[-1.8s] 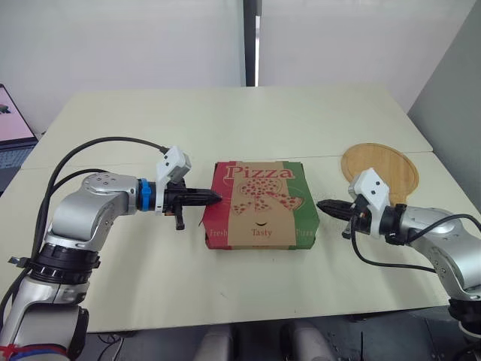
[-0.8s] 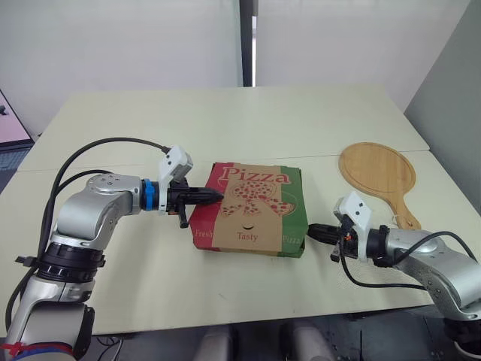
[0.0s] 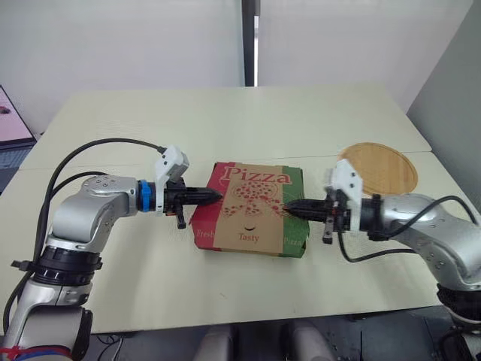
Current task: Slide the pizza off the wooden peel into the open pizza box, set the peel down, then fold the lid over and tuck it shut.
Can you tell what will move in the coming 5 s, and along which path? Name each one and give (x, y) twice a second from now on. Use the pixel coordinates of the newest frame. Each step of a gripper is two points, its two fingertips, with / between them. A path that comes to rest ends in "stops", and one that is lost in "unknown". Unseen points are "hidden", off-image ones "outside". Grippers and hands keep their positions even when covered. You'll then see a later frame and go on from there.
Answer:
left gripper: (222, 196)/(222, 198) (186, 207)/(186, 209) (194, 214)/(194, 216) (199, 219)/(199, 221) (209, 213)/(209, 216) (224, 204)/(224, 206) stops
right gripper: (283, 208)/(283, 206) (275, 214)/(276, 211) (274, 215)/(275, 213) (272, 216)/(273, 214) (270, 216)/(271, 214) (277, 218)/(278, 207) (289, 227)/(291, 198) (292, 243)/(295, 204) (289, 243)/(294, 201) (284, 238)/(292, 196) (280, 234)/(291, 193)

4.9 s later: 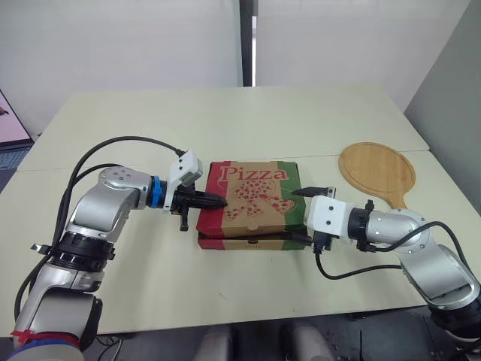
left gripper: (228, 202)/(227, 205) (227, 203)/(227, 205) (227, 203)/(227, 205) (227, 203)/(227, 205) (228, 202)/(227, 205) (227, 202)/(227, 205) (227, 204)/(227, 206) (226, 210)/(225, 212) (218, 205)/(218, 208) (187, 202)/(193, 205) (132, 231)/(152, 234)
right gripper: (280, 234)/(291, 193) (280, 233)/(290, 193) (279, 232)/(290, 193) (299, 226)/(306, 204) (309, 217)/(311, 211) (301, 217)/(302, 215) (295, 219)/(296, 217) (286, 221)/(286, 218) (285, 218)/(285, 216) (311, 210)/(316, 206) (362, 227)/(378, 217)

